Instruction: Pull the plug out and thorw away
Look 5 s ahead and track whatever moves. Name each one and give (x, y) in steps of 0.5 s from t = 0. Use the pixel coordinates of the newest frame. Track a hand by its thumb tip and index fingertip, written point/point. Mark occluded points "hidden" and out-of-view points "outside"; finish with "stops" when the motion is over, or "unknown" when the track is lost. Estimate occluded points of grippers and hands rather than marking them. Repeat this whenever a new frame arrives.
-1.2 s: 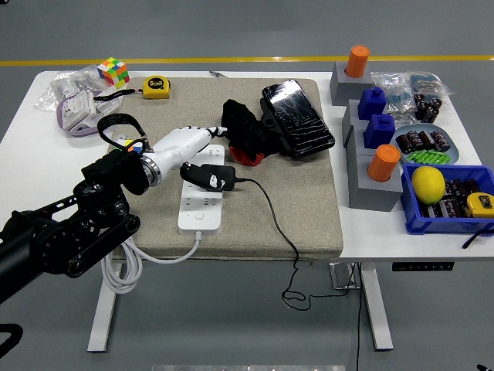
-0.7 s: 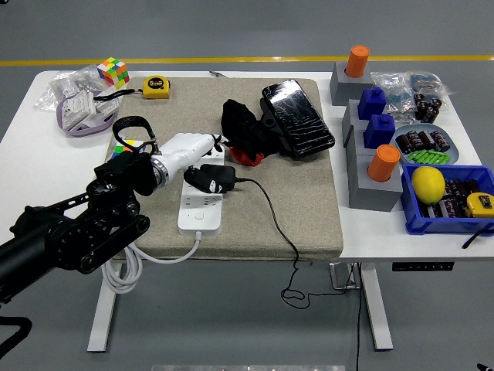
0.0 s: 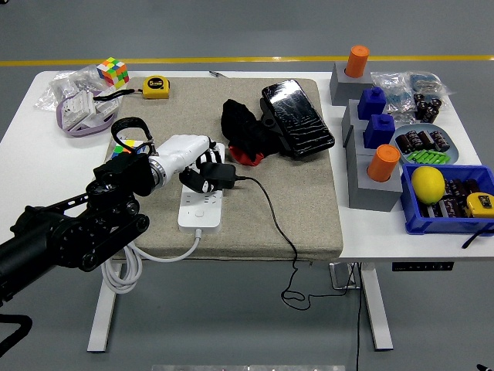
black power adapter plug: (218, 175) (230, 170) (253, 177) (269, 202) (273, 216) stops
left robot hand: (218, 188)/(219, 164) (228, 184)/(231, 158) (249, 191)/(253, 162) (262, 212)/(271, 176) (262, 218)/(278, 165) (252, 201)/(249, 139) (210, 222)/(218, 193) (196, 229)/(206, 212) (193, 229)/(203, 214) (194, 220)/(204, 206) (192, 189)/(200, 173)

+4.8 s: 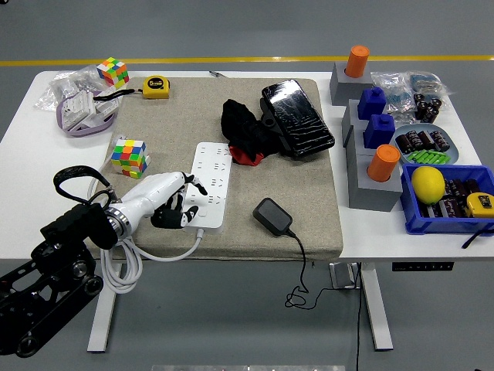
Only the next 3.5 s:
left robot hand: (197, 208)/(206, 194) (185, 160)/(191, 141) (195, 160)/(181, 118) (197, 150)/(174, 109) (192, 157)/(167, 108) (190, 158)/(165, 110) (190, 161)/(165, 114) (190, 161)/(165, 114)

